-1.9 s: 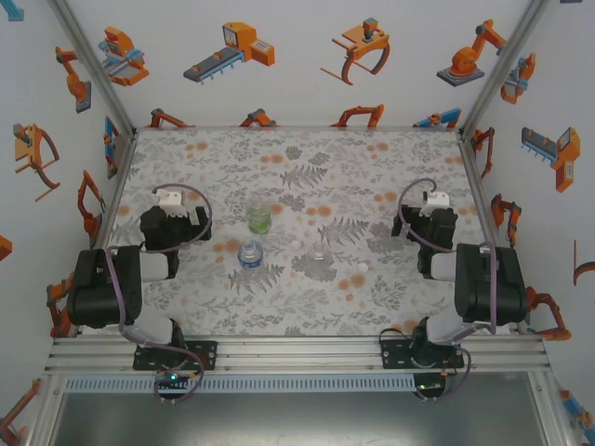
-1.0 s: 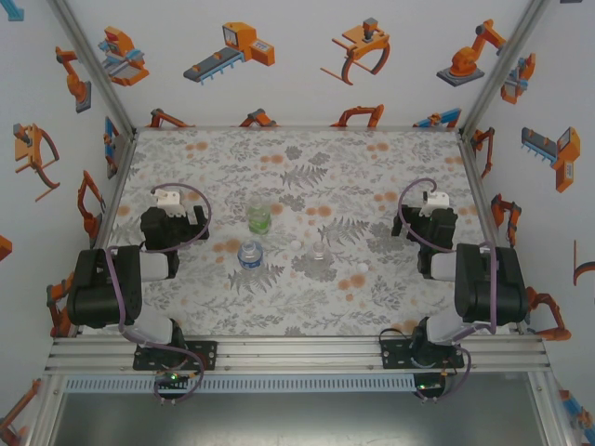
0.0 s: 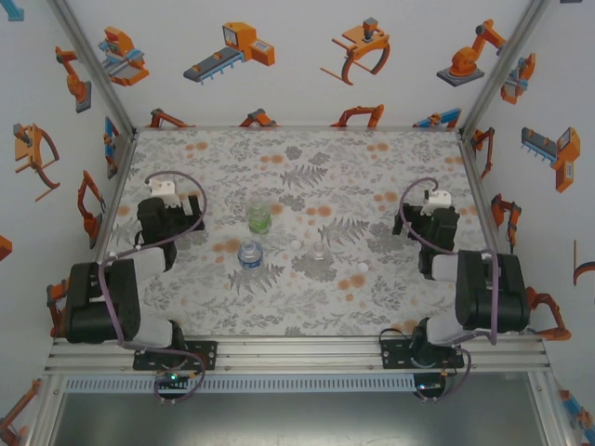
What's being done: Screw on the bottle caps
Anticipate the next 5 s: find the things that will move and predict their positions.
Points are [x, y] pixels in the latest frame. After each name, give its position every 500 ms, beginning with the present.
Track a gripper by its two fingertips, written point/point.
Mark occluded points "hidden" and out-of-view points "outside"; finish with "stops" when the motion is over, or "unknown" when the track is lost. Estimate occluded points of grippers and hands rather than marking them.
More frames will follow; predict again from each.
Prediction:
clear plastic bottle: [318, 254] [318, 254] [318, 254] [318, 254] [318, 252] [317, 245] [316, 237] [313, 229] [307, 230] [309, 226] [313, 218]
robot's left gripper: [169, 202]/[199, 200] [165, 181]/[197, 179] [175, 162]/[207, 164] [191, 174]/[220, 183] [188, 170]/[218, 181] [187, 173]/[218, 181] [201, 170]/[227, 182] [229, 167]/[244, 188] [270, 189]/[266, 220] [306, 210]/[294, 238] [322, 222]/[311, 244]
robot's right gripper: [401, 206]/[431, 209] [394, 193]/[420, 190] [353, 217]/[370, 200] [324, 254]/[335, 229] [305, 260]/[317, 237] [302, 255]/[311, 239] [303, 250]/[313, 234] [301, 218]/[312, 202] [297, 219]/[300, 199] [297, 225]/[297, 202] [309, 218]/[311, 192]

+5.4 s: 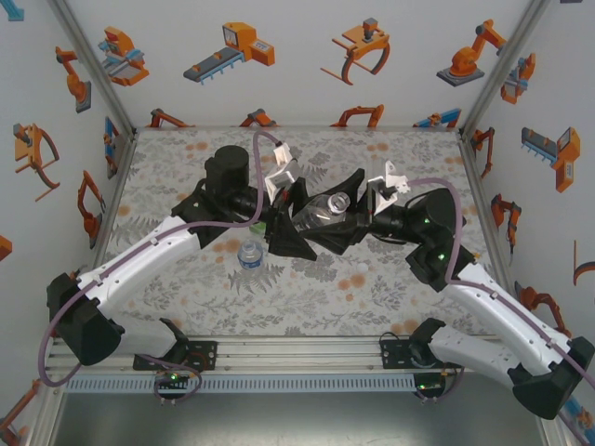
clear plastic bottle: [316, 214] [321, 213] [325, 214] [331, 213] [301, 190] [305, 188] [310, 187] stops
robot's left gripper: [328, 223]/[318, 241] [332, 223]/[322, 241] [337, 224]/[326, 241] [337, 221]/[328, 239] [302, 191]/[303, 211] [308, 187]/[308, 209] [316, 187]/[316, 209] [318, 183]/[319, 209] [318, 177]/[320, 207] [321, 183]/[322, 205] [322, 186]/[322, 207]
robot's right gripper: [309, 217]/[312, 191] [313, 217]/[317, 191] [316, 218]/[321, 192] [319, 217]/[325, 191] [330, 208]/[345, 181] [310, 191]/[325, 163] [312, 171]/[319, 152] stops

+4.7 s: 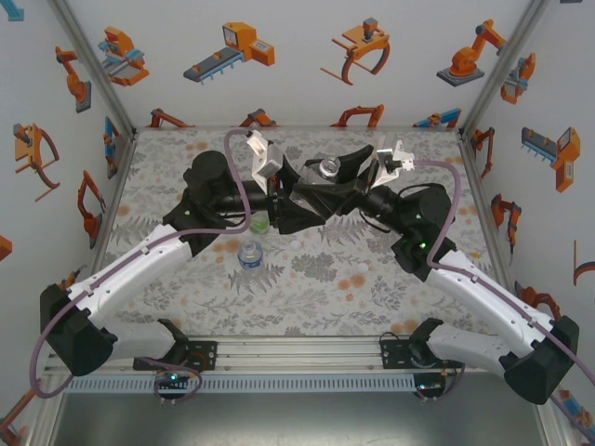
clear plastic bottle: [311, 186] [308, 182] [273, 171] [262, 184] stops
robot's left gripper: [322, 185]/[322, 206] [315, 181]/[318, 200] [278, 172]/[284, 190] [266, 186]/[270, 205] stops
robot's right gripper: [309, 171]/[317, 152] [309, 177]/[322, 153] [330, 183]/[351, 164] [331, 213]/[348, 208] [338, 241]/[358, 239] [354, 248]/[376, 251] [345, 244]/[364, 245] [348, 248]/[365, 249] [349, 250]/[365, 251] stops

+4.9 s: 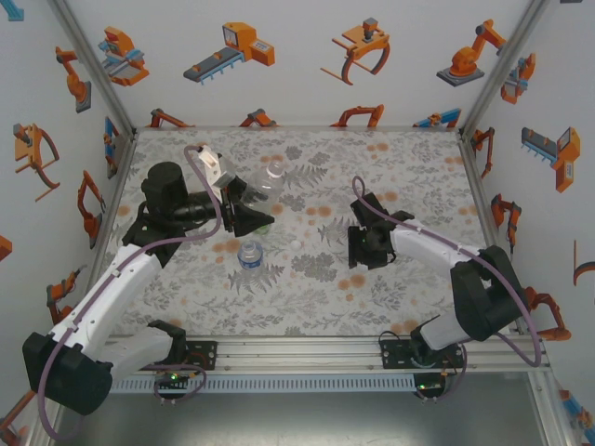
white and blue bottle cap: [363, 268] [363, 268] [363, 268] hidden hidden hidden hidden [337, 266] stops
robot's right gripper: [351, 252]/[366, 253] [351, 253]/[366, 253] [353, 256]/[365, 257] [352, 256]/[358, 257] [331, 255]/[336, 257] [341, 257]/[349, 262] [350, 250]/[362, 255] [337, 246]/[352, 248] [333, 249]/[346, 250] stops

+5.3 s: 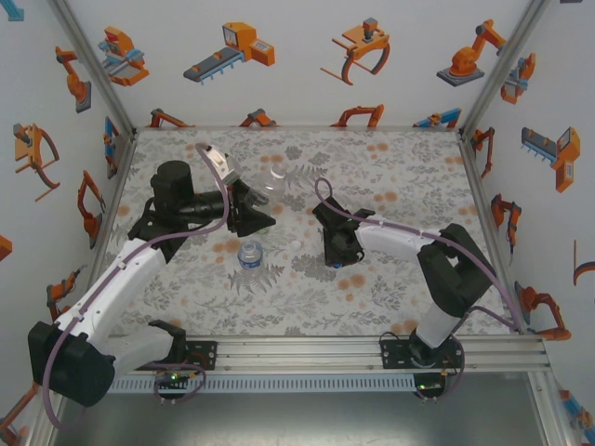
clear plastic bottle: [264, 190] [264, 190] [265, 192] [269, 209] [273, 233] [275, 246] [275, 249] stops
white and blue bottle cap: [337, 266] [337, 266] hidden hidden [327, 236] [321, 239] [314, 245] [311, 249] [310, 251] [308, 251] [302, 247]
robot's left gripper: [268, 191]/[274, 207] [269, 192]/[274, 207] [268, 192]/[274, 208] [278, 204]/[282, 224] [285, 229]/[285, 253] [285, 237]/[284, 260] [286, 243]/[284, 265] [286, 246]/[284, 268] [287, 247]/[284, 270] [285, 247]/[283, 270] [280, 245]/[279, 267]
robot's right gripper: [329, 251]/[341, 250] [330, 251]/[340, 251] [331, 240]/[342, 239] [328, 221]/[338, 216] [324, 220]/[329, 207] [310, 243]/[311, 228] [304, 247]/[305, 232] [302, 254]/[302, 239] [301, 256]/[300, 241] [299, 254]/[299, 240] [300, 229]/[308, 227]

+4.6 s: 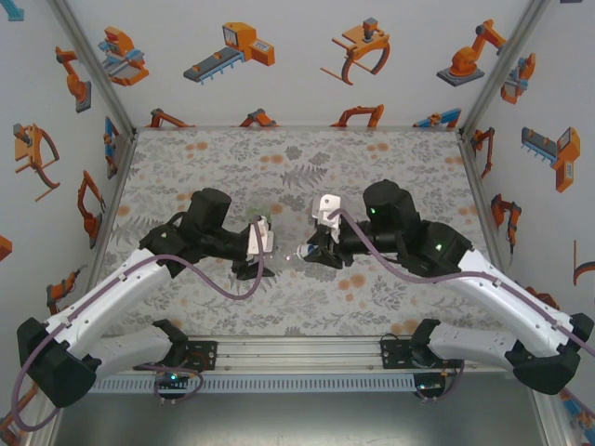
white and blue bottle cap: [307, 251] [300, 246] [300, 243] [306, 245] [310, 246] [310, 249] [310, 250] [306, 249] [302, 242] [303, 239] [307, 239]
robot's right gripper: [297, 251]/[299, 237] [304, 226]/[311, 228] [307, 222]/[313, 229] [311, 206]/[326, 205] [306, 244]/[310, 220] [305, 258]/[305, 234] [301, 257]/[301, 240] [299, 250]/[301, 236] [300, 222]/[308, 223] [307, 217]/[315, 222] [308, 202]/[325, 198]

